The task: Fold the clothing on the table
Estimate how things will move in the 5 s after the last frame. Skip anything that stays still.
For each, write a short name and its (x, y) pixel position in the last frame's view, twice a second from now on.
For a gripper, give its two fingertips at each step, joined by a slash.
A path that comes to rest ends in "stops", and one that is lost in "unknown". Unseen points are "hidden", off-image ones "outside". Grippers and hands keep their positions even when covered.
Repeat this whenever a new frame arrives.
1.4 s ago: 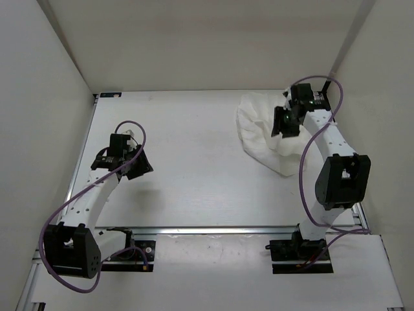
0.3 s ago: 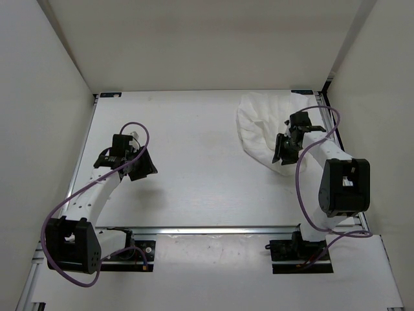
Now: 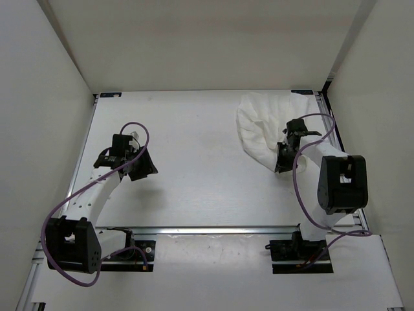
white pleated skirt: (273, 129) (267, 136) (261, 143) (251, 149) (241, 151) (234, 148) (216, 130) (196, 146) (189, 158) (189, 158) (187, 153)
robot's left gripper: (147, 175)/(156, 171) (146, 176)/(156, 171) (146, 177)/(156, 173) (147, 177)/(157, 173) (147, 178)/(157, 174) (148, 179)/(158, 175) (148, 179)/(158, 175) (149, 189)/(158, 186) (159, 198)/(165, 193) (174, 191)/(178, 186) (163, 179)/(163, 179)
robot's right gripper: (276, 171)/(279, 171) (258, 124)/(258, 124) (287, 85)/(287, 85) (249, 89)/(249, 89) (208, 133)/(208, 133) (213, 110)/(213, 110) (206, 74)/(206, 74) (202, 182)/(204, 180) (245, 137)/(251, 136) (244, 136)/(251, 135) (248, 154)/(257, 156)

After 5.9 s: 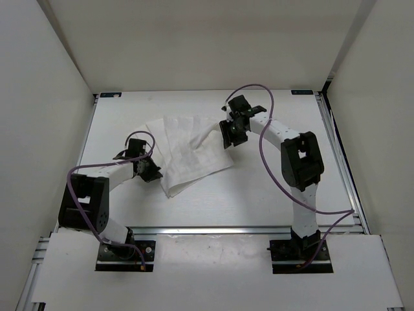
white pleated skirt: (185, 151) (185, 151) (185, 151) (187, 151) (197, 149) (209, 148) (214, 148) (214, 148) (214, 147) (214, 145) (221, 152)
robot's left gripper: (161, 176)/(161, 176) (160, 176)/(160, 176) (161, 176)/(161, 176) (160, 176)/(160, 176) (160, 177)/(160, 177) (170, 167)/(176, 162) (195, 191)/(199, 187) (199, 191)/(203, 186) (214, 187)/(214, 187) (175, 163)/(175, 163) (172, 186)/(179, 180)
robot's right gripper: (225, 148)/(234, 146) (223, 154)/(230, 152) (221, 145)/(228, 143) (223, 155)/(228, 154) (225, 158)/(225, 158) (257, 149)/(257, 149) (255, 158)/(255, 158) (253, 156)/(253, 156) (253, 156)/(253, 156) (251, 168)/(251, 168) (254, 185)/(254, 185)

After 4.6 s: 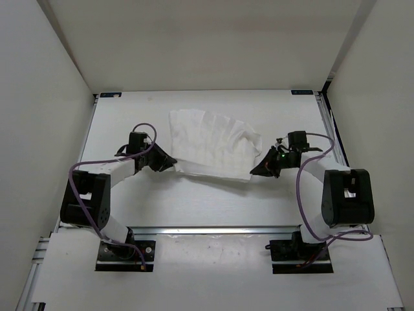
white pleated skirt: (214, 144) (221, 153) (221, 153) (221, 155) (219, 155) (224, 140) (224, 129) (217, 143) (214, 168) (220, 153) (220, 152)
robot's left gripper: (173, 164)/(175, 161) (173, 186)/(179, 180) (176, 179)/(182, 174) (183, 181)/(183, 181) (182, 183)/(182, 183) (183, 167)/(183, 167) (171, 90)/(171, 90) (164, 131)/(164, 131) (174, 131)/(174, 131) (187, 118)/(187, 118) (182, 144)/(182, 144)
robot's right gripper: (251, 172)/(251, 172) (254, 186)/(254, 186) (257, 178)/(259, 180) (254, 188)/(259, 193) (254, 192)/(254, 192) (257, 158)/(257, 158) (267, 90)/(267, 90) (272, 134)/(272, 134) (256, 133)/(256, 133) (262, 117)/(262, 117) (249, 165)/(249, 165)

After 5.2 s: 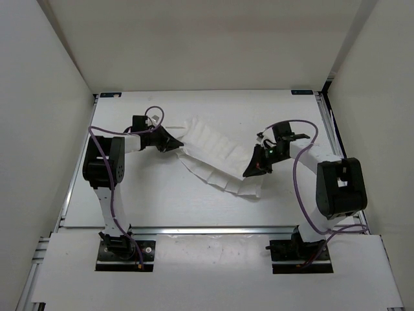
white pleated skirt: (217, 157) (212, 158) (206, 160) (204, 160) (204, 160) (205, 161) (209, 163) (209, 163) (209, 163) (208, 163) (212, 163)
robot's left gripper: (182, 144)/(182, 144) (186, 125)/(186, 125) (182, 141)/(182, 141) (166, 123)/(173, 121) (180, 112)/(180, 112) (180, 129)/(180, 129) (173, 155)/(173, 155) (169, 165)/(169, 165) (168, 164)/(168, 164) (165, 163)/(165, 163) (157, 154)/(157, 154)
robot's right gripper: (244, 176)/(244, 176) (237, 177)/(237, 177) (226, 193)/(226, 193) (234, 193)/(235, 193) (225, 164)/(225, 164) (216, 179)/(216, 179) (233, 169)/(233, 169) (234, 142)/(250, 146) (256, 153)/(271, 161) (241, 157)/(251, 162) (244, 168)/(244, 168)

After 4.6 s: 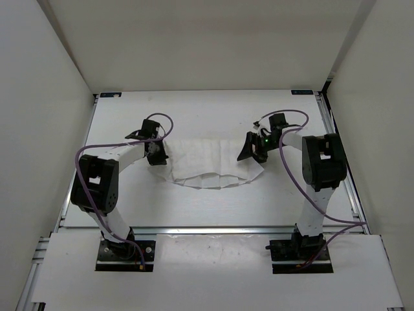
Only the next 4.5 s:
white pleated skirt: (208, 163) (214, 164) (220, 165) (219, 164) (210, 163) (208, 165) (206, 165) (203, 164) (200, 164) (199, 164)
robot's left gripper: (166, 163)/(166, 163) (149, 148)/(150, 147) (157, 157)/(158, 157) (179, 162)/(179, 162) (186, 166)/(187, 165) (185, 167)/(185, 167) (163, 158)/(163, 157) (193, 133)/(193, 133) (186, 167)/(186, 167) (164, 133)/(168, 131)
robot's right gripper: (238, 159)/(246, 163) (246, 168)/(246, 168) (253, 166)/(253, 166) (258, 155)/(258, 155) (213, 146)/(213, 146) (199, 159)/(199, 159) (189, 148)/(190, 148) (226, 144)/(226, 144) (232, 146)/(232, 146) (241, 143)/(247, 146)

